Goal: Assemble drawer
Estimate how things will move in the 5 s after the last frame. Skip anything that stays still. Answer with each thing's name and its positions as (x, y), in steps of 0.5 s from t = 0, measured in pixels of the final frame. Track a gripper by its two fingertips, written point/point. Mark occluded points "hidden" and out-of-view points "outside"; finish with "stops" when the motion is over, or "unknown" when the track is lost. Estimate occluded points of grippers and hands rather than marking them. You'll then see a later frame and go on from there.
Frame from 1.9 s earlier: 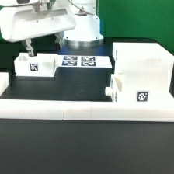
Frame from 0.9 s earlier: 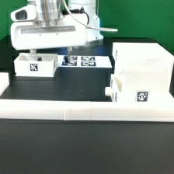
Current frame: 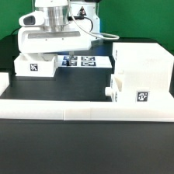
white drawer with knob: (36, 65) (39, 65) (39, 65) (48, 62) (60, 60) (66, 65) (78, 66) (84, 66) (89, 71) (96, 76) (96, 74)
gripper: (47, 67)/(66, 66) (55, 66)/(57, 66) (55, 66)/(57, 66) (67, 59)/(69, 59) (74, 55)/(76, 55) (72, 62)/(73, 61) (74, 62)/(74, 62) (75, 62)/(75, 62) (78, 67)/(78, 66) (81, 71)/(81, 70) (81, 66)/(81, 65)

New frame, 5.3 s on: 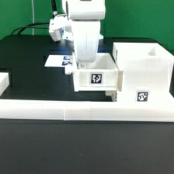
white drawer with knob: (96, 73) (97, 73) (99, 73) (103, 74) (106, 75) (108, 75) (108, 75) (108, 75) (113, 74) (126, 73) (139, 71)
gripper: (81, 67)/(81, 66) (82, 69)/(82, 68) (83, 69)/(83, 68) (93, 70)/(93, 69) (94, 71)/(93, 70) (93, 72)/(92, 70) (96, 69)/(92, 60) (78, 57)/(74, 48) (67, 67)/(62, 57) (87, 72)/(82, 60) (106, 74)/(101, 62)

